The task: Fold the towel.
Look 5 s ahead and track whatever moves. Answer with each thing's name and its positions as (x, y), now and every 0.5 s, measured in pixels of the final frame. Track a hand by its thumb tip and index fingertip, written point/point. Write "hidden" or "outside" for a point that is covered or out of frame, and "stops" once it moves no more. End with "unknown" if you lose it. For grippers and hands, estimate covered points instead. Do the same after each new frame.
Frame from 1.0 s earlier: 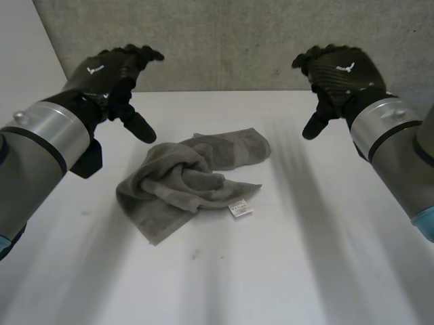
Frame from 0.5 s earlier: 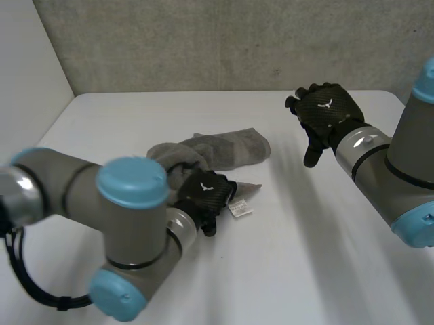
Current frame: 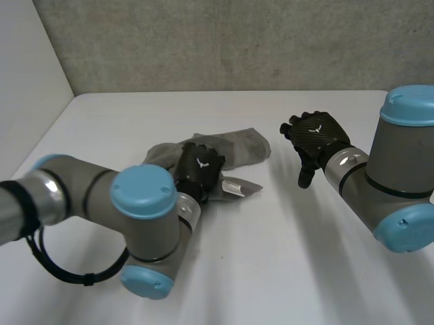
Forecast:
gray towel: (191, 175) (186, 146) (178, 137) (228, 165) (251, 186) (254, 192) (254, 192) (254, 189) (247, 186) (241, 183) (264, 192)
left robot hand: (207, 193)/(222, 162) (167, 82)/(165, 64) (146, 70)/(151, 52) (146, 140)/(151, 127) (152, 183)/(161, 145) (148, 208)/(172, 152) (165, 236)/(193, 198) (177, 208)/(197, 180) (160, 189)/(175, 167) (144, 171)/(153, 154) (141, 194)/(149, 184)
right robot hand: (303, 185)/(282, 129) (238, 205)/(226, 151) (195, 184)/(197, 167) (255, 145)/(250, 129) (281, 149)/(266, 113) (297, 175)/(277, 119) (314, 232)/(292, 175) (338, 239)/(320, 187) (351, 196)/(339, 163) (363, 153)/(357, 139) (374, 193)/(357, 180)

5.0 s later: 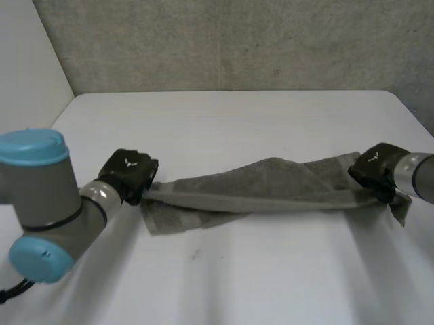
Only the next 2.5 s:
gray towel: (264, 192) (227, 44) (232, 125) (234, 155) (234, 150) (234, 147)
left robot hand: (141, 194)/(149, 184) outside (117, 173)/(123, 164) (114, 170)/(121, 160) (109, 163)/(116, 154) (105, 158)/(112, 150)
right robot hand: (374, 193)/(357, 180) outside (325, 194)/(314, 177) (341, 176)/(331, 161) (368, 148)/(360, 134) (389, 125)/(383, 112)

